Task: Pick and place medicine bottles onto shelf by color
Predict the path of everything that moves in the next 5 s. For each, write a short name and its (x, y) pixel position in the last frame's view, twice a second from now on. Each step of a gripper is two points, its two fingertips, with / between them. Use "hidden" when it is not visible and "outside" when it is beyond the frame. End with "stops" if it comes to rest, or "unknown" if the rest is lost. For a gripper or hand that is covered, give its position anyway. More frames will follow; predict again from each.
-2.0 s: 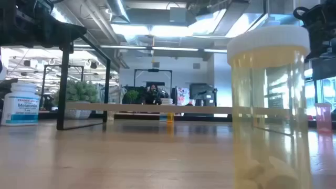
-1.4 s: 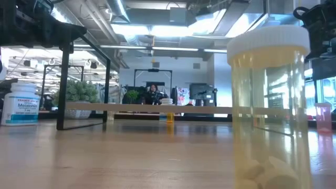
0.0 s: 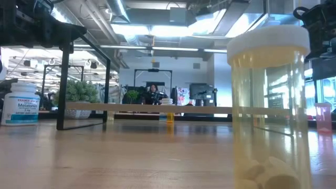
robot's left gripper: (85, 28)/(85, 28) (85, 28)/(85, 28) (81, 7)/(81, 7) (73, 26)/(73, 26) (42, 35)/(42, 35) (34, 37)/(35, 36) (31, 44)/(37, 38) (27, 51)/(34, 47) (22, 74)/(29, 71) stops

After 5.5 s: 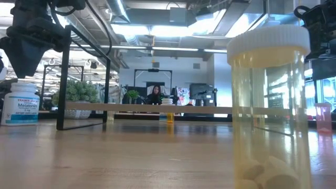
white melatonin bottle: (21, 104) (21, 104) (21, 104) (21, 104) (23, 89) (42, 49) (84, 4) (122, 14) (133, 45) (136, 57) (135, 65)
robot's left gripper: (22, 76)/(31, 73) (23, 83)/(34, 78) (21, 94)/(33, 90) (24, 95)/(33, 92) (27, 88)/(34, 86) (34, 35)/(40, 29) (84, 4)/outside (125, 14)/(128, 7) (138, 42)/(139, 36) (142, 53)/(142, 48) (143, 54)/(142, 49)
robot's right gripper: (273, 41)/(270, 43) (273, 41)/(270, 43) (273, 41)/(270, 43) (273, 41)/(270, 43) (273, 41)/(270, 43) (273, 41)/(270, 43) (273, 41)/(270, 43) (273, 41)/(270, 43) (269, 43)/(267, 44) (274, 24)/(272, 25) (269, 14)/(267, 16)

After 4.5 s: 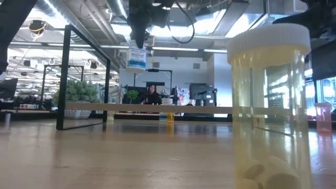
white melatonin bottle: (136, 57) (135, 65) (133, 74) (131, 81) (130, 86) (130, 89) stops
robot's left gripper: (142, 53)/(142, 48) (143, 54)/(142, 49) (141, 62)/(139, 58) (134, 83)/(132, 81) (137, 84)/(134, 82) (137, 84)/(135, 81) (138, 84)/(135, 81) (137, 84)/(134, 81) (135, 83)/(132, 79) (137, 72)/(134, 68) (138, 44)/(139, 39)
robot's right gripper: (274, 24)/(272, 25) (269, 14)/(267, 16) (254, 11)/(253, 13) (250, 12)/(249, 14) stops

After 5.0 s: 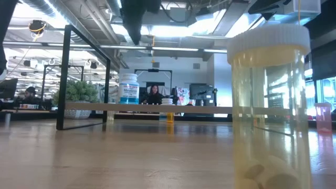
pink pill bottle: (323, 119) (323, 119) (323, 119) (323, 119) (323, 119) (323, 119) (323, 119) (322, 119) (322, 119) (323, 114) (325, 108)
robot's left gripper: (138, 44)/(139, 39) (126, 28)/(127, 19) (120, 26)/(122, 16) stops
robot's right gripper: (250, 11)/(249, 13) (250, 11)/(249, 13) (245, 4)/(244, 6) (247, 2)/(246, 5) (300, 15)/(299, 15) (317, 19)/(314, 25) (319, 42)/(321, 50) (322, 80)/(329, 85) (323, 107)/(332, 110) (309, 108)/(319, 111) (317, 112)/(323, 113)

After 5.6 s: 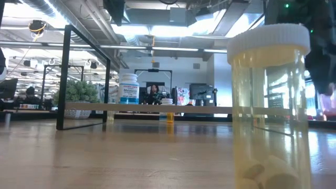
pink pill bottle: (328, 100) (314, 57) (263, 22) (223, 35) (185, 50) (169, 78) (166, 90) (165, 92) (164, 93) (163, 94) (159, 94)
robot's left gripper: (122, 26)/(123, 18) (122, 26)/(124, 18) (139, 26)/(143, 18) (139, 28)/(143, 21) (127, 20)/(131, 13) (122, 12)/(125, 3) stops
robot's right gripper: (323, 93)/(329, 94) (308, 51)/(315, 53) (259, 17)/(263, 22) (211, 26)/(214, 31) (180, 41)/(182, 46) (169, 73)/(170, 76) (166, 83)/(167, 86) (165, 85)/(167, 87) (164, 85)/(166, 88) (163, 89)/(165, 91) (163, 89)/(166, 93)

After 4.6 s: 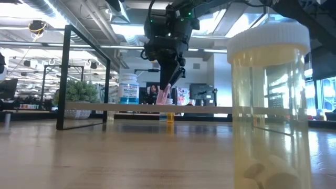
robot's left gripper: (122, 12)/(124, 3) (122, 12)/(124, 3) (122, 12)/(124, 3) (119, 13)/(121, 4) (116, 13)/(118, 5) (112, 10)/(115, 2) (110, 11)/(113, 4) (110, 11)/(113, 4) (111, 11)/(115, 4) stops
robot's right gripper: (163, 89)/(165, 91) (163, 89)/(166, 93) (166, 86)/(169, 90) (169, 63)/(172, 67) (183, 51)/(185, 55) (194, 36)/(197, 40) (202, 23)/(205, 27) (219, 23)/(223, 28) (228, 29)/(233, 35) (193, 45)/(197, 50) (173, 72)/(179, 77)

